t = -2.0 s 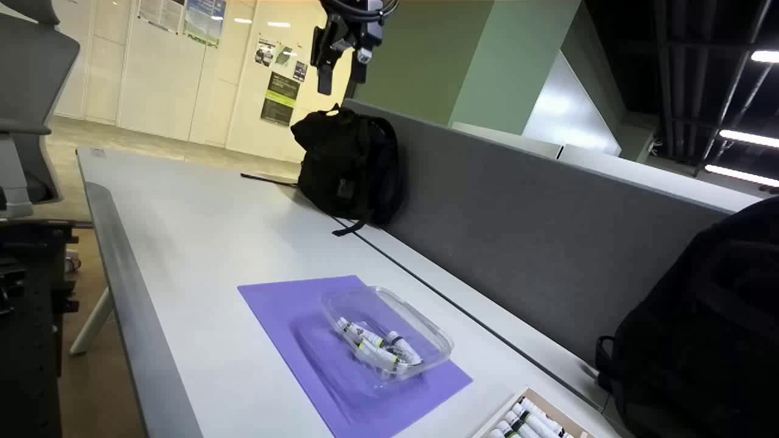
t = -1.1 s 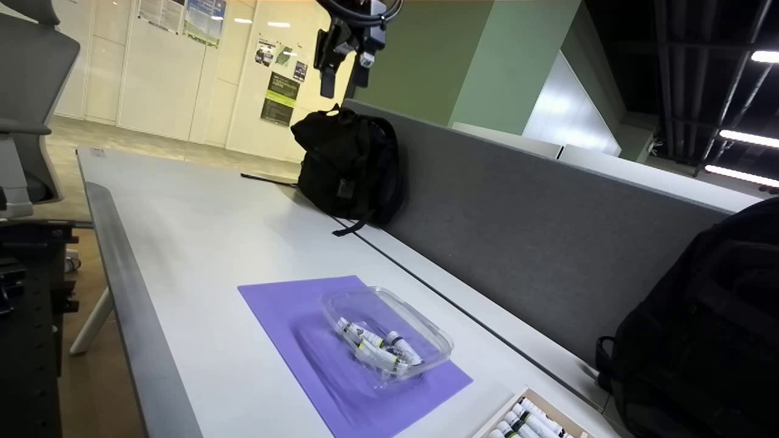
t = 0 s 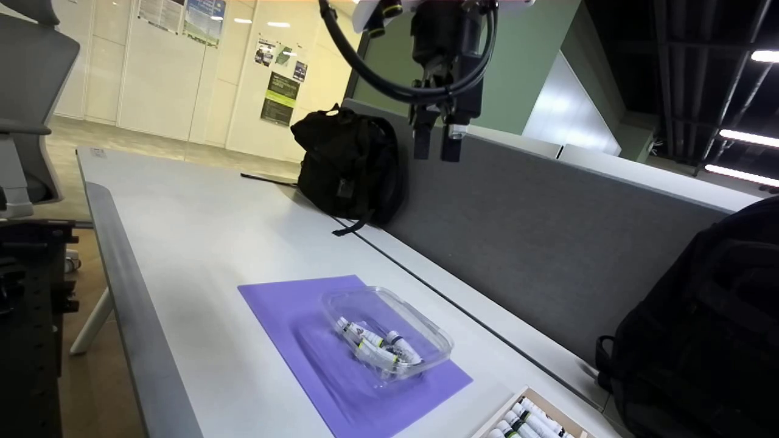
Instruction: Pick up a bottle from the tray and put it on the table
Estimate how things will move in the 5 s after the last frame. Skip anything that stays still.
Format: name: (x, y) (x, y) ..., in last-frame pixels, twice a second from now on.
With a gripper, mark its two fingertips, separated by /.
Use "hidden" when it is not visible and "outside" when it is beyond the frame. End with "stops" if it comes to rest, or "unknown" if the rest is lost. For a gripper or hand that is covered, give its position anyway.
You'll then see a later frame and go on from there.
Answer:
black robot gripper: (421, 158)/(450, 161) (437, 198)/(456, 206) (453, 238)/(463, 252) (473, 341)/(466, 368) (511, 353)/(501, 381) (514, 362)/(505, 390) (536, 376)/(533, 407) outside outside outside outside

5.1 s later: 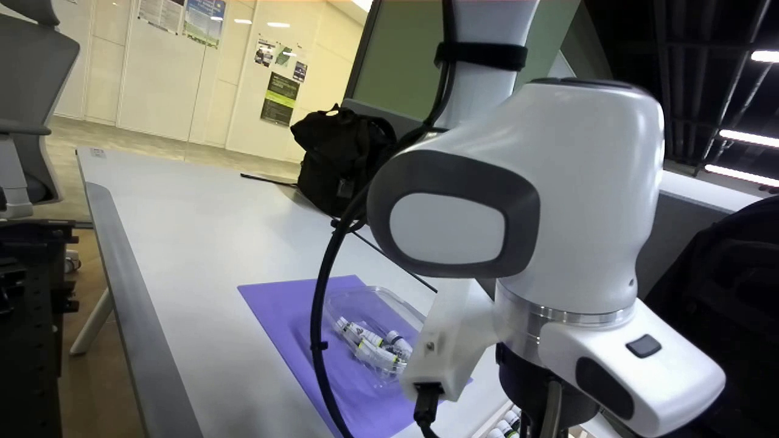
white paint tube with blue band: hidden hidden hidden hidden hidden hidden (562, 395) (549, 384) (527, 326) (506, 301) (486, 309)
black robot gripper: outside outside outside outside outside outside (593, 415)/(611, 428) (580, 401)/(598, 413) (549, 342)/(560, 350) (522, 316)/(528, 322) (498, 324)/(504, 330)

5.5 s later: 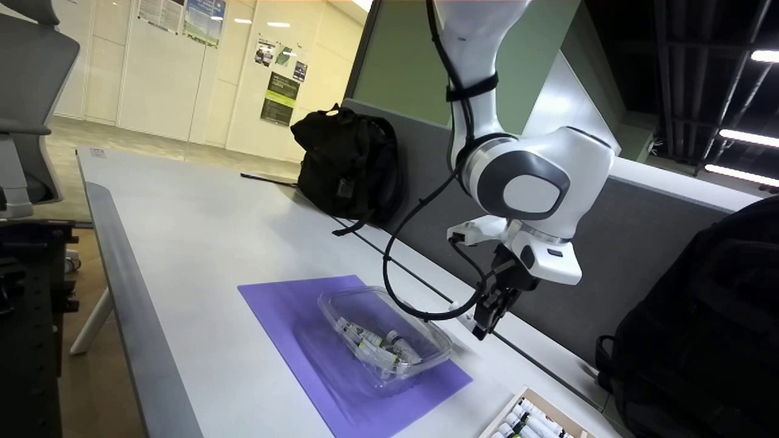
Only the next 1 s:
white paint tube with blue band: (464, 318) (460, 340) (469, 347)
black robot gripper: (473, 332)/(478, 338) (467, 351)/(471, 357) (472, 341)/(477, 354)

